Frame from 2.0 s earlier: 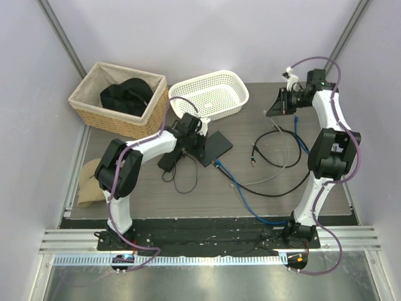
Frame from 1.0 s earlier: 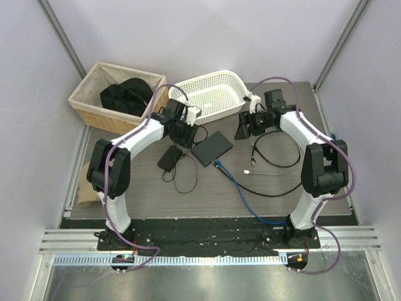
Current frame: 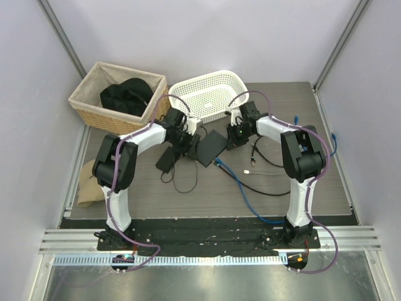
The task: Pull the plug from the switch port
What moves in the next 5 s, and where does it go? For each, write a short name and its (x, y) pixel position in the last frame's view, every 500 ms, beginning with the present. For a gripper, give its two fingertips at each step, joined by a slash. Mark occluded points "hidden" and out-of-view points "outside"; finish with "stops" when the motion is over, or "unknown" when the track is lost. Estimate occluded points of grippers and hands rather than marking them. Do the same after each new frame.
black network switch: (209, 148) (204, 146) (201, 145) (201, 145) (201, 148) (202, 149) (202, 150) stops
robot's left gripper: (190, 154)/(197, 158) (194, 169)/(201, 175) (184, 140)/(191, 143) (185, 145)/(192, 147) (185, 151)/(193, 154) (186, 152)/(193, 155) (186, 153)/(193, 156) (186, 154)/(194, 157) (188, 153)/(189, 153) (200, 160)/(201, 160) (202, 156)/(203, 156)
robot's right gripper: (227, 149)/(228, 149) (213, 149)/(219, 146) (215, 151)/(223, 151) (209, 152)/(214, 155) (207, 154)/(211, 156) (210, 158)/(211, 159) stops

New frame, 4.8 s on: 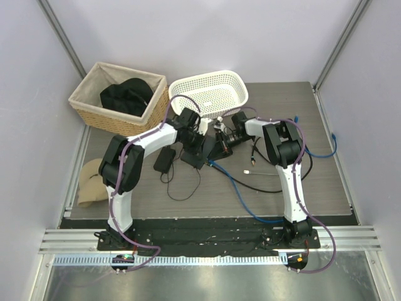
blue ethernet cable: (249, 201) (250, 202) (260, 188) (284, 156) (304, 131) (301, 143) stops
robot's left gripper: (201, 157)/(201, 157) (203, 156)/(203, 156) (203, 156)/(203, 156) (204, 156)/(204, 156) (204, 156)/(204, 156) (203, 156)/(204, 156) (202, 156)/(202, 156) (174, 148)/(185, 153) (179, 150)/(190, 155) (187, 163)/(197, 169) (186, 158)/(194, 164)
robot's right gripper: (210, 161)/(210, 161) (214, 162)/(214, 163) (225, 152)/(226, 152) (290, 92)/(291, 92) (307, 70)/(308, 71) (282, 100)/(282, 101) (251, 85)/(267, 87) (236, 131)/(238, 132) (220, 141)/(223, 142) (217, 143)/(220, 143) (224, 135)/(233, 139)

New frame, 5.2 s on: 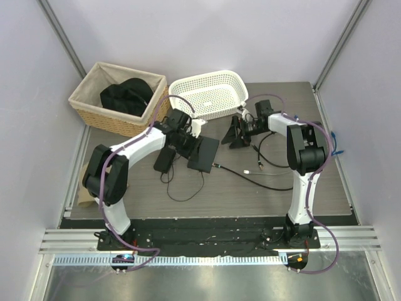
robot's left gripper: (194, 157)/(198, 161) (199, 166)/(201, 167) (200, 166)/(202, 167) (200, 166)/(202, 167) (201, 166)/(203, 167) (203, 167)/(205, 168) (203, 167)/(204, 168) (192, 162)/(194, 163) stops
robot's right gripper: (222, 143)/(229, 147) (217, 156)/(222, 158) (216, 165)/(219, 166) (215, 165)/(218, 167) (214, 164)/(216, 167) (212, 167)/(214, 168) (212, 162)/(217, 166) (215, 161)/(220, 157) (209, 161)/(213, 158) (205, 168)/(209, 166) (207, 168)/(209, 168)

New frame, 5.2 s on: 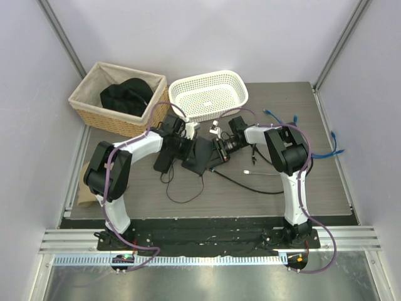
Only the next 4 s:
black ethernet cable: (274, 171) (274, 171) (274, 171) (275, 171) (283, 167) (292, 161) (293, 157) stops
robot's left gripper: (193, 162)/(196, 163) (182, 156)/(192, 158) (186, 166)/(189, 166) (195, 161)/(197, 161) (198, 161)/(200, 161) (196, 161)/(199, 162) (185, 148)/(191, 154) (159, 116)/(176, 129) (123, 148)/(145, 155)
robot's right gripper: (207, 168)/(209, 168) (208, 168)/(209, 168) (209, 166)/(210, 166) (211, 168)/(212, 169) (215, 168)/(216, 169) (253, 131)/(254, 131) (269, 109)/(277, 109) (274, 82)/(297, 77) (266, 122)/(289, 119)

